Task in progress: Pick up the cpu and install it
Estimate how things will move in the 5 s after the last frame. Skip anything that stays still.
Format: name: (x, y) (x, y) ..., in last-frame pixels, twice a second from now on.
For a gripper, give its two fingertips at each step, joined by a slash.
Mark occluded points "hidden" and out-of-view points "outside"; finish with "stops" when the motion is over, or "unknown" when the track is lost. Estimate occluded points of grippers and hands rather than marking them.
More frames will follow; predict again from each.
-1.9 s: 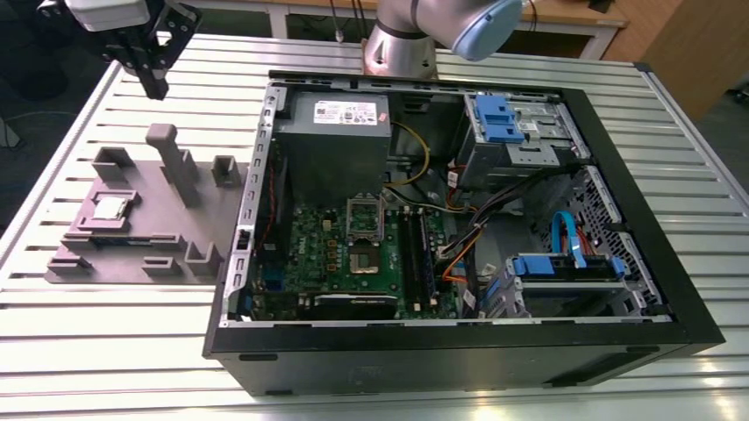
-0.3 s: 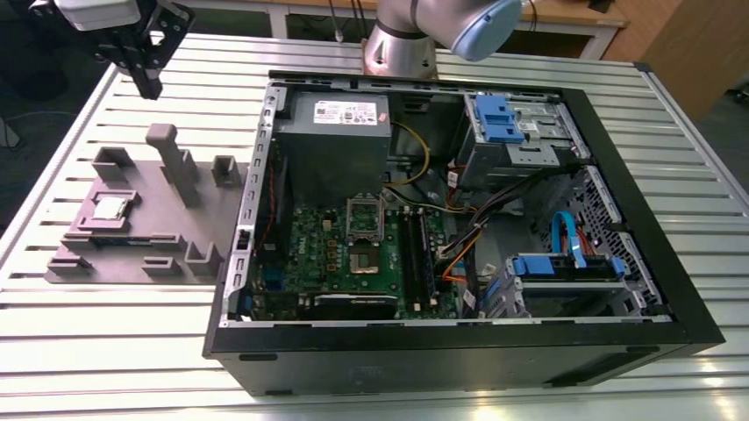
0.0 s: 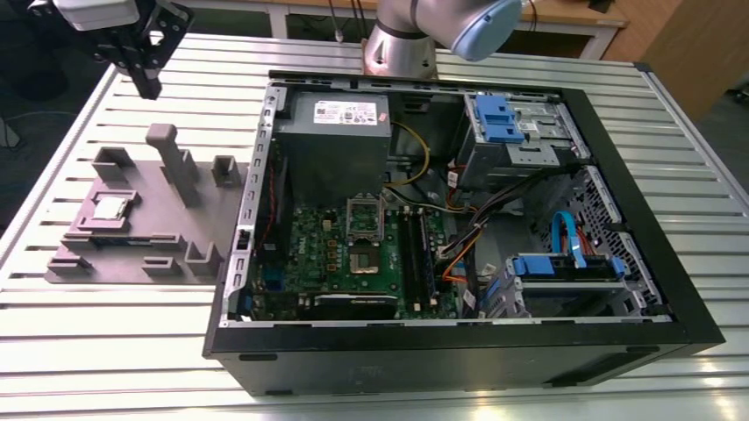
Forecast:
gripper: (153, 98)/(153, 98) (151, 98)/(151, 98) (149, 98)/(149, 98) (147, 98)/(147, 98) (145, 98)/(145, 98) (142, 98)/(142, 98) (140, 98)/(140, 98) (138, 98)/(138, 98) (136, 97)/(136, 97) stops

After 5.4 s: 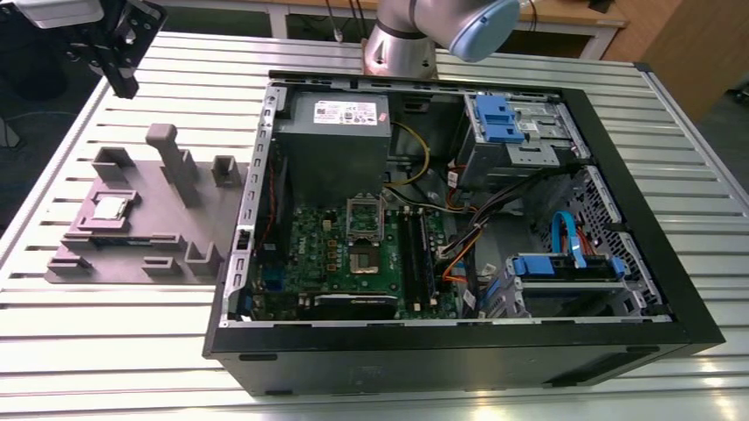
gripper: (130, 97)/(129, 97) (129, 97)/(129, 97) (126, 97)/(126, 97) (122, 97)/(121, 97) (120, 97)/(120, 97) (119, 97)/(119, 97) (118, 97)/(118, 97) stops

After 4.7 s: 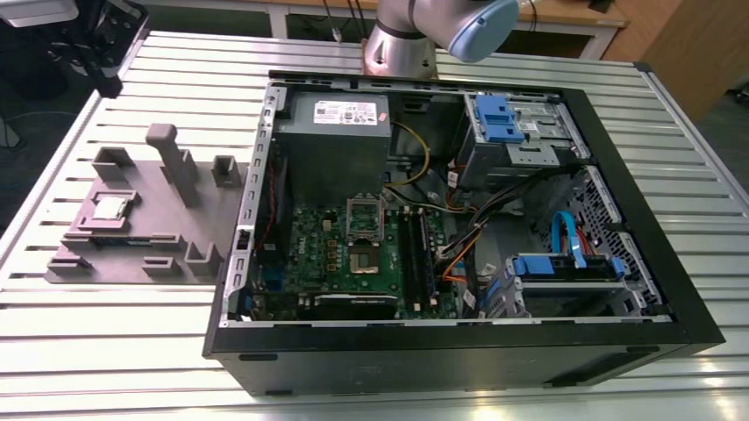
gripper: (113, 97)/(113, 97) (112, 97)/(112, 97) (110, 97)/(110, 97) (109, 97)/(109, 97) (108, 97)/(108, 97) (105, 97)/(105, 97) (104, 97)/(104, 97) (103, 97)/(102, 97) (102, 97)/(101, 97) stops

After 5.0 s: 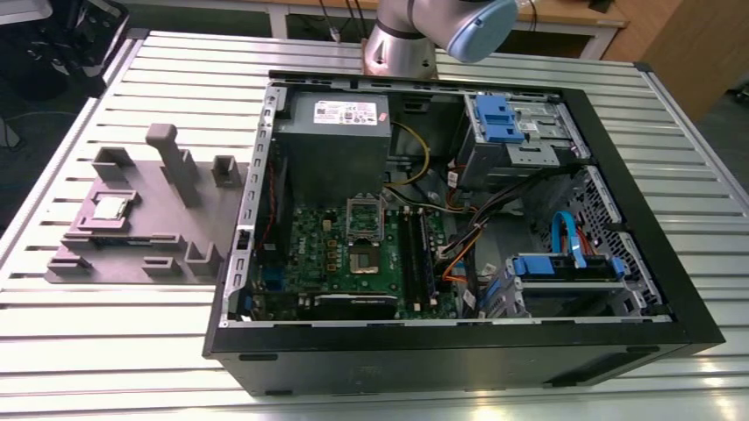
gripper: (96, 97)/(96, 97) (93, 97)/(92, 97) (83, 97)/(83, 97) (69, 97)/(69, 97) (59, 97)/(59, 97) (50, 98)/(50, 98) (44, 101)/(44, 101) (40, 101)/(40, 101) (40, 101)/(40, 101) (40, 101)/(40, 101) (48, 102)/(33, 101)

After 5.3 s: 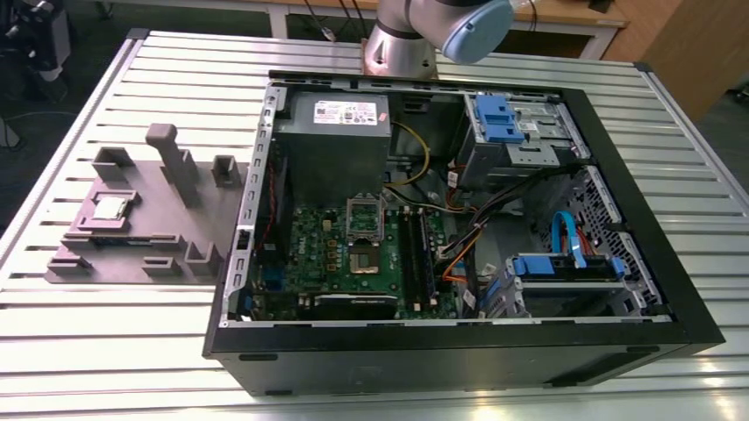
gripper: (54, 102)/(27, 100) (62, 101)/(17, 99) (64, 101)/(13, 98) (65, 102)/(13, 100) (66, 103)/(14, 101) (67, 105)/(16, 103) (69, 108)/(18, 106) (70, 110)/(20, 108) stops

